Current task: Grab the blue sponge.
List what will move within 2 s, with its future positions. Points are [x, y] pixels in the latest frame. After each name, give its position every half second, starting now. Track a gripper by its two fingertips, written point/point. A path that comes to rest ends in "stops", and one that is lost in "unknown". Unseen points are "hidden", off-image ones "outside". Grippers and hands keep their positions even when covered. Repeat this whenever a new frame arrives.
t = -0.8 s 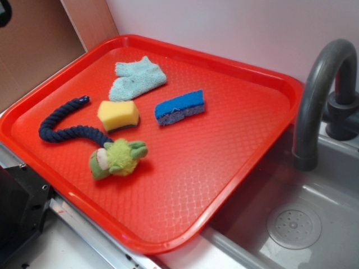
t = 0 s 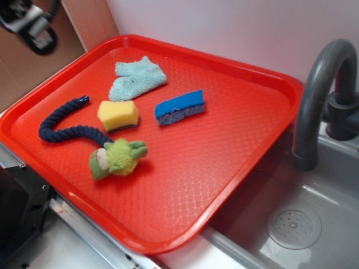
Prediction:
robot's right gripper: [17, 26]/[42, 40] [96, 40]/[112, 59] [143, 65]/[160, 87] [173, 94]/[188, 117] [185, 102]/[196, 118]

